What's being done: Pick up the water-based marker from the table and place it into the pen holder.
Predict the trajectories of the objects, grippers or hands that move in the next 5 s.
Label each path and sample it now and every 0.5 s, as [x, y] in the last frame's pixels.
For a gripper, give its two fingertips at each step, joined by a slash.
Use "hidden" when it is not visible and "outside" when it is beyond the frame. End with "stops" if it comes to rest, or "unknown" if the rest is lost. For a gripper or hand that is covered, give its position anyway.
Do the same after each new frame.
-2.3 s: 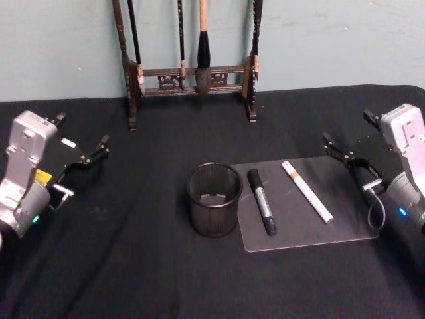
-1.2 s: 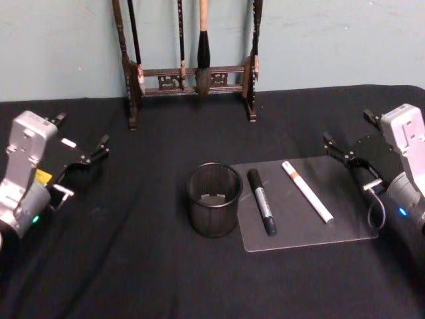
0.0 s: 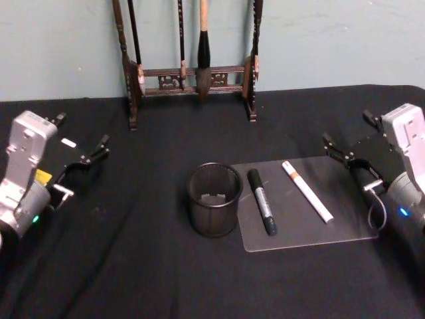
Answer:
white marker with orange band: [307, 192] [307, 192] [307, 192] [307, 192] [307, 192] [307, 192] [307, 192] [307, 192] [307, 192] [307, 185] [303, 159]
robot's right gripper: [328, 140]/[366, 118] [314, 150]/[349, 130] [293, 170]/[323, 149] [284, 182]/[312, 162] [282, 191]/[310, 170] [285, 194]/[313, 174] [286, 195]/[313, 174] [288, 192]/[310, 176] [296, 187]/[304, 181] [298, 185]/[302, 181] [294, 150]/[300, 146]

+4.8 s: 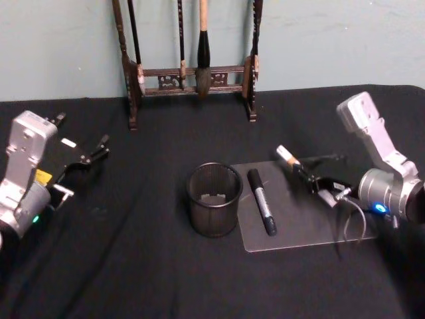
white marker with orange band: [307, 176] [293, 133] [254, 107] [216, 118] [203, 138] [201, 145] [200, 159] [207, 200] stops
robot's right gripper: [297, 169]/[303, 165] [287, 124]/[292, 120] [247, 93]/[253, 89] [207, 114]/[213, 109] [199, 133]/[203, 128] [194, 142]/[199, 137] [192, 143]/[200, 134] [185, 148]/[206, 127] [217, 116]/[248, 91] [266, 135]/[300, 115] [259, 174]/[289, 152]

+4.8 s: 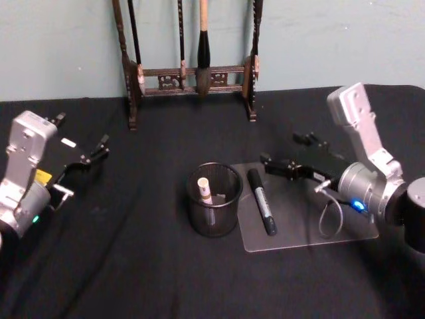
black marker with grey label: [262, 202] [262, 202] [262, 202] [262, 202] [262, 202] [262, 202] [268, 197] [266, 156] [245, 129] [220, 132] [207, 145]
robot's right gripper: [264, 162]/[295, 141] [250, 186]/[279, 164] [242, 194]/[270, 173] [242, 197]/[270, 175] [242, 196]/[269, 175] [248, 191]/[262, 180] [253, 188]/[259, 183] [252, 148]/[259, 143] [238, 103]/[246, 98] [201, 118]/[208, 113] [193, 129]/[200, 124]

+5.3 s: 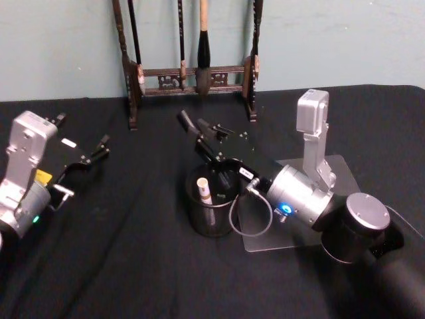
black marker with grey label: [205, 151] [203, 154] [204, 184] [205, 192] stops
robot's right gripper: [192, 134]/[199, 129] [191, 139]/[198, 133] [185, 141]/[201, 129] [181, 143]/[209, 123] [238, 106]/[271, 87] [288, 118]/[326, 99] [283, 138]/[319, 116] stops

